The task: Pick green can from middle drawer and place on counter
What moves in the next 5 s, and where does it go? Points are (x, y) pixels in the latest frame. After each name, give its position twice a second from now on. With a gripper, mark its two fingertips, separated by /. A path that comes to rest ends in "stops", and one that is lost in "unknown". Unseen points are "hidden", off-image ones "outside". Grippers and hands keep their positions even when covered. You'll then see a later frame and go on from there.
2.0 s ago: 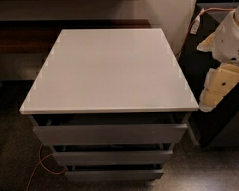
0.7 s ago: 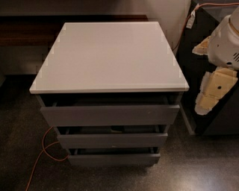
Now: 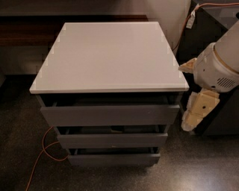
robot gripper: (179, 69)/(186, 129) (166, 88)/(170, 146) (154, 105)/(155, 159) (149, 116)/(150, 168) (148, 118)/(150, 170) (145, 125)/(147, 174) (142, 130)/(145, 176) (141, 131)/(142, 176) (139, 131)/(137, 173) (139, 130)/(135, 171) (137, 129)/(133, 168)

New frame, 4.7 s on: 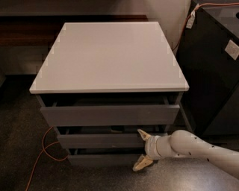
robot gripper: (138, 130)/(134, 170) (136, 128)/(132, 166) (136, 128)/(132, 164) (136, 128)/(131, 163) (137, 128)/(131, 162) (137, 128)/(131, 158) (136, 130)/(130, 149) (135, 133)/(132, 145) stops

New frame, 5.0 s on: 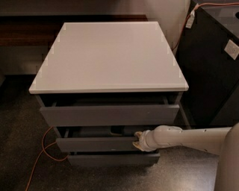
robot gripper: (134, 134)/(133, 143) (134, 134)/(133, 143) (134, 134)/(133, 143) (134, 134)/(133, 143) (134, 134)/(133, 143) (134, 134)/(133, 143) (134, 134)/(133, 143) (135, 134)/(131, 149) (134, 132)/(130, 160) (132, 131)/(128, 167) (131, 133)/(127, 163)

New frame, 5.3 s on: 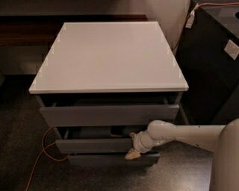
gray drawer: (112, 135) (112, 138) (112, 140) (112, 142) (112, 144) (112, 146) (112, 149) (112, 151) (112, 152) (112, 154) (112, 155)
green can: hidden hidden hidden hidden hidden (132, 120) (132, 123) (132, 126) (133, 127) (133, 129) (133, 131)
red can: hidden hidden hidden hidden hidden (89, 124) (88, 129) (88, 132) (87, 132) (87, 134) (87, 136)
green sponge: (118, 128) (118, 132) (118, 135) (118, 138) (119, 141) (119, 144) (119, 148) (118, 152) (118, 153) (118, 155) (118, 157)
robot gripper: (130, 135)/(126, 159) (128, 140)/(126, 153) (128, 144)/(127, 154) (127, 147)/(127, 158) (127, 151)/(127, 161) (126, 155)/(126, 165) (126, 160)/(126, 172) (126, 163)/(125, 176) (125, 165)/(125, 178) (125, 168)/(125, 181) (125, 170)/(125, 184)

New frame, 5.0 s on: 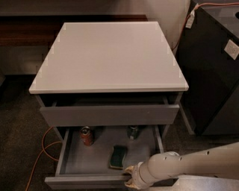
gray drawer: (112, 155) (111, 157) (111, 158) (111, 160) (111, 162) (111, 164) stops
green can: (133, 131) (133, 133) (134, 134) (134, 137) (134, 140) (135, 143) stops
red can: (87, 136) (87, 139) (86, 140) (86, 143) (86, 146) (85, 150) stops
green sponge: (118, 157) (118, 161) (118, 162) (118, 166) (118, 169) (118, 174) stops
white bowl: hidden (99, 119) (99, 121) (99, 123) (99, 125) (99, 128) stops
robot gripper: (125, 170)/(125, 184) (125, 174)/(124, 188) (125, 175)/(124, 190) (125, 181)/(124, 190) (124, 185)/(124, 190) (124, 189)/(124, 190) (125, 184)/(125, 190) (126, 177)/(126, 190) (127, 172)/(127, 190) (131, 163)/(131, 190) (136, 154)/(135, 190)

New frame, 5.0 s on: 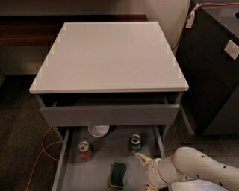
robot gripper: (136, 154)/(135, 190) (138, 151)/(136, 190) (139, 148)/(138, 190) (142, 144)/(139, 187) (146, 138)/(139, 179) (149, 133)/(136, 169) (148, 130)/(133, 160) (147, 128)/(131, 156) (144, 128)/(129, 152) (140, 130)/(127, 150) (136, 134)/(127, 148)

